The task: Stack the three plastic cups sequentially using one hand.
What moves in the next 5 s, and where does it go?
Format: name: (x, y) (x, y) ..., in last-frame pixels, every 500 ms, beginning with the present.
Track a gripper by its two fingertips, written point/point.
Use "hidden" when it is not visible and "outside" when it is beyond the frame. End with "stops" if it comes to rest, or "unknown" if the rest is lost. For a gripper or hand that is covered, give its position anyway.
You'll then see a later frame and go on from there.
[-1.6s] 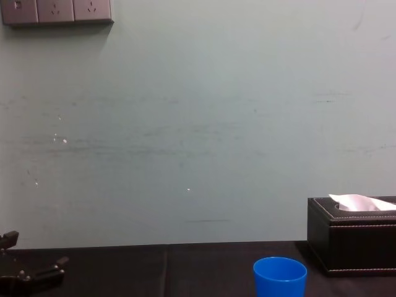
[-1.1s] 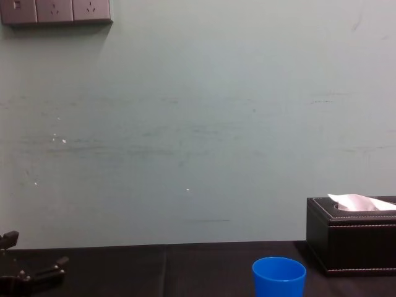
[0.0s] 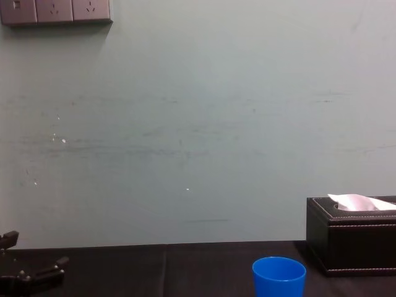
purple plastic cup: hidden hidden hidden hidden hidden (380, 292) (371, 233) (320, 204) (294, 211) (290, 224) (287, 232)
right gripper: outside outside outside outside outside outside (368, 225)/(395, 211) (310, 194)/(342, 183) (281, 200)/(313, 189) (276, 213)/(308, 201) (273, 221)/(305, 209)

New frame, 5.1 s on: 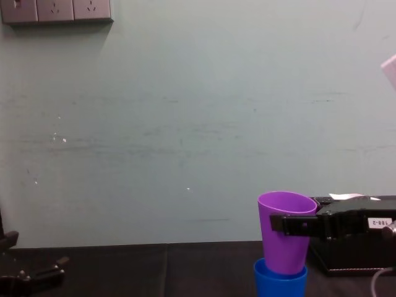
purple plastic cup: (286, 233) (284, 241) (284, 255) (282, 267) (280, 280) stops
right gripper: (272, 222)/(304, 210) (270, 230)/(302, 217) (270, 246)/(302, 232) (269, 246)/(304, 231) (267, 247)/(306, 230) (270, 244)/(310, 228) (296, 245)/(333, 226) (330, 276)/(361, 251) outside outside outside

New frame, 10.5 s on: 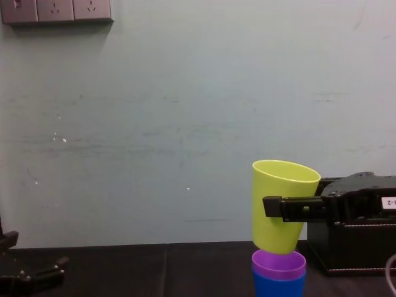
yellow-green plastic cup: (282, 205) (285, 213) (287, 220) (288, 222) (287, 226) (284, 236) (283, 238) (281, 261) (279, 276) stops
right gripper: (265, 206)/(301, 189) (269, 213)/(304, 197) (271, 220)/(305, 205) (271, 223)/(305, 207) (271, 226)/(305, 211) (267, 237)/(300, 222) (266, 239)/(299, 224) (265, 240)/(301, 222) (267, 228)/(305, 210) (298, 206)/(339, 191) (341, 214)/(382, 198)

